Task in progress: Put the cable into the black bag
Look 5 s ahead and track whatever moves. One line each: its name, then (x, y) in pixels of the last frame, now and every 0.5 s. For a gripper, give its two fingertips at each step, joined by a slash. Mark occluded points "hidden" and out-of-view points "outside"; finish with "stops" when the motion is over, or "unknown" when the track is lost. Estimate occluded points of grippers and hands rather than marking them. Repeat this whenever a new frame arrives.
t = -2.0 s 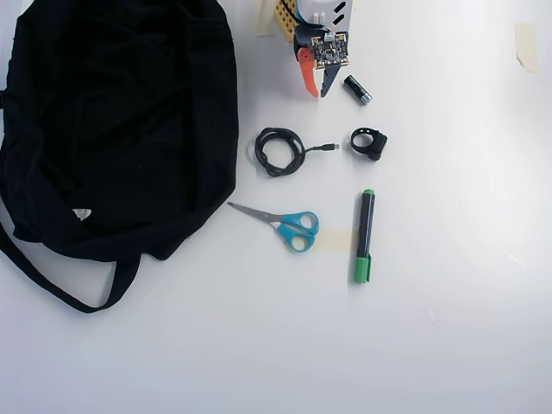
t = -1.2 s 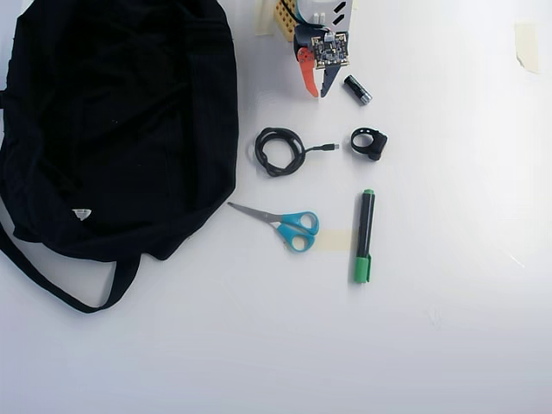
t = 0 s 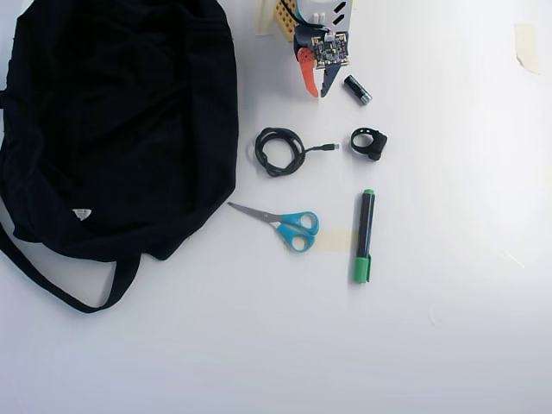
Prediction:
gripper: (323, 104)/(323, 104) (324, 106)/(324, 106) (333, 127)/(333, 127) (351, 143)/(351, 143) (366, 170)/(366, 170) (349, 197)/(348, 197) (353, 234)/(353, 234) (343, 241)/(343, 241) (333, 228)/(332, 228) (330, 176)/(329, 176) (326, 147)/(326, 147)

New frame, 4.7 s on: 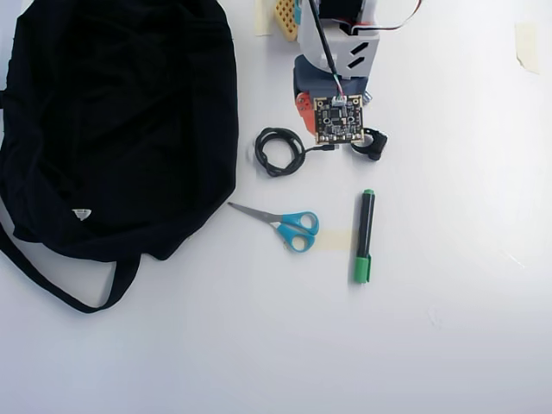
gripper: (328, 161)/(327, 161) (329, 147)/(328, 147) (339, 142)/(339, 142) (338, 137)/(338, 136) (306, 136)/(304, 133) (297, 151)/(289, 144) (295, 157)/(288, 150) (300, 161)/(292, 154) (308, 160)/(300, 153) (308, 158)/(290, 143) (313, 159)/(295, 144)

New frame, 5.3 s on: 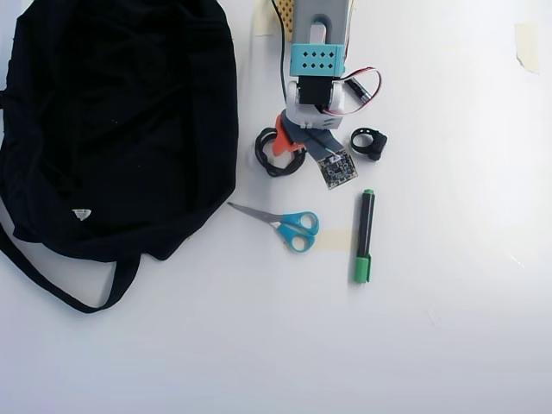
coiled black cable: (286, 152) (286, 152) (288, 150) (293, 145) (293, 148) (296, 143) (299, 136) (301, 131) (280, 127) (253, 123) (227, 119)
gripper: (313, 163)/(295, 148) (313, 163)/(295, 149) (310, 162)/(308, 160) (310, 162)/(309, 161) (310, 165)/(309, 164) (312, 162)/(312, 162) (314, 153)/(314, 153) (315, 148)/(315, 148) (315, 149)/(315, 149) (276, 148)/(276, 148) (246, 141)/(246, 140)

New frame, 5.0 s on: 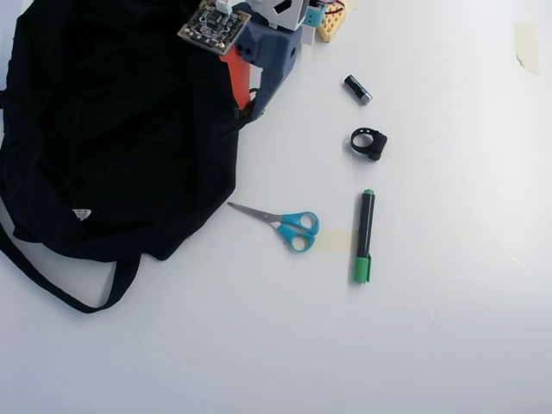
coiled black cable: (227, 119) (149, 51) (105, 26) (113, 65) (119, 97) stops
gripper: (246, 141)/(246, 140) (162, 95)/(162, 95) (75, 56)/(75, 56) (102, 83)/(117, 71) (318, 119)/(318, 119) (335, 88)/(335, 88) (332, 87)/(331, 87) (327, 99)/(327, 99) (322, 103)/(322, 103) stops

